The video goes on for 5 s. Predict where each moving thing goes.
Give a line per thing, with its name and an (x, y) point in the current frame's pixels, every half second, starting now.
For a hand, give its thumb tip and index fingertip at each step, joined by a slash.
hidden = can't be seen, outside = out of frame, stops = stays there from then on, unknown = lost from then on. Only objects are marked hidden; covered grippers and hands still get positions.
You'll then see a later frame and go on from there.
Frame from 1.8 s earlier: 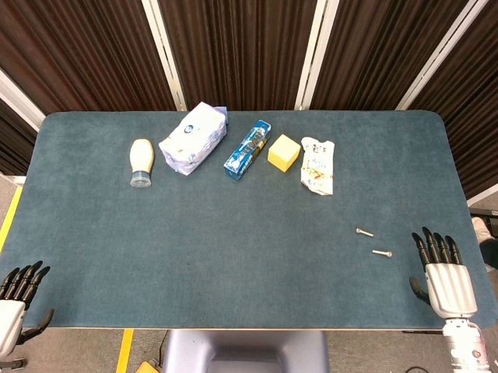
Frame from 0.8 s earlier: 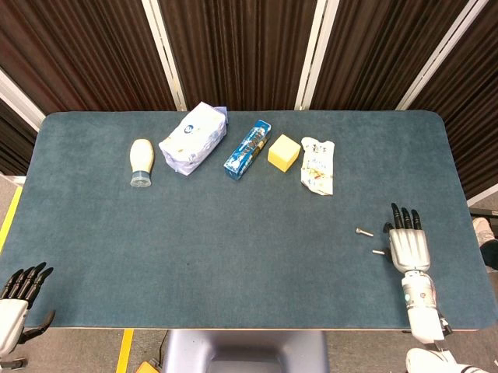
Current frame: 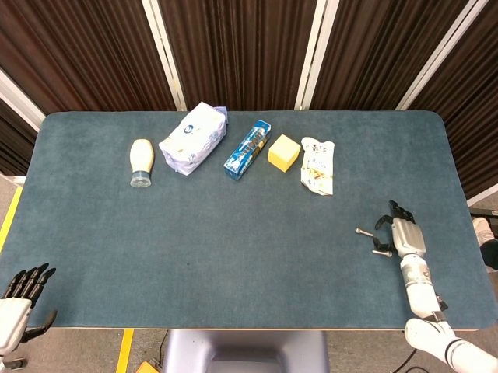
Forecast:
right robot hand: (373, 238)/(377, 228) (371, 237)/(372, 230) (369, 237)/(369, 232) (366, 237)/(366, 232) (366, 236)/(366, 231) (369, 233)/(369, 227) (373, 231)/(373, 226) stops

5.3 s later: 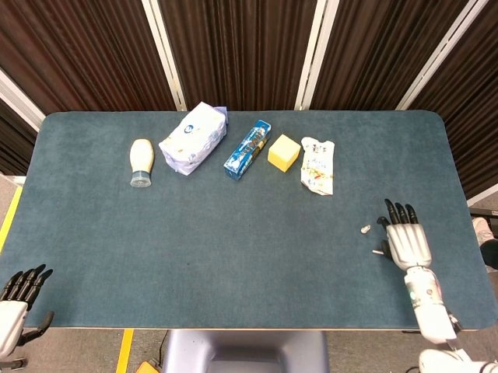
right robot hand: (383, 241)/(378, 222) (377, 249)/(372, 238) (371, 254)/(368, 246) (373, 255)/(371, 247) (374, 255)/(372, 249) (375, 255)/(373, 249) (375, 255)/(373, 249) (375, 255)/(373, 249) (374, 254)/(372, 249) (372, 255)/(370, 249) (372, 260)/(371, 253)

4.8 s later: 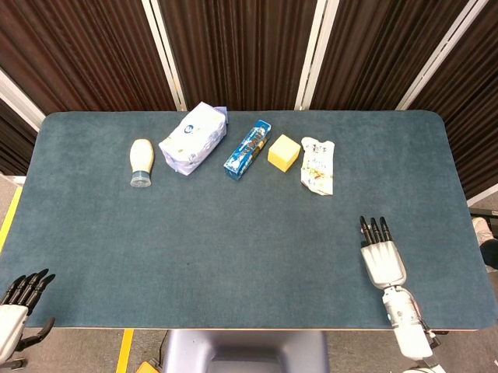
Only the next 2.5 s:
right robot hand: (371, 257)/(369, 251) (373, 262)/(373, 255) (376, 264)/(376, 257) stops

